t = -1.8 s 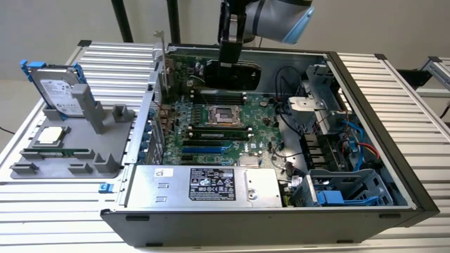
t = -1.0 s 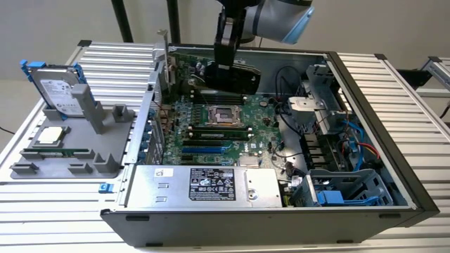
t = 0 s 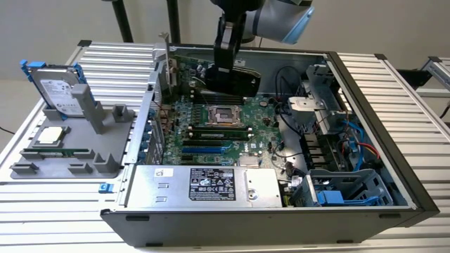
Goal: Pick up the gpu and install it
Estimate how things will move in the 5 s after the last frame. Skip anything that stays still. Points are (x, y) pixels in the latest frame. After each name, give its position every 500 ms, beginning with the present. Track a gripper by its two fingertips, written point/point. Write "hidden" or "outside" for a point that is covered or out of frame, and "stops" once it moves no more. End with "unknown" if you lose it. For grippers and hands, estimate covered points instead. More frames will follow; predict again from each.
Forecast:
graphics card: (213, 76) (213, 77) (213, 79) (213, 79) (213, 80) (213, 81) (213, 82) (213, 82) (213, 83) (213, 84) (215, 87)
gripper: (224, 77)/(224, 77) (224, 78)/(224, 78) (225, 79)/(225, 79) (225, 79)/(225, 79) (225, 80)/(225, 80) (224, 81)/(224, 81) (224, 82)/(224, 82) (224, 83)/(224, 83) (224, 83)/(224, 83) (225, 84)/(225, 84) (225, 87)/(225, 87)

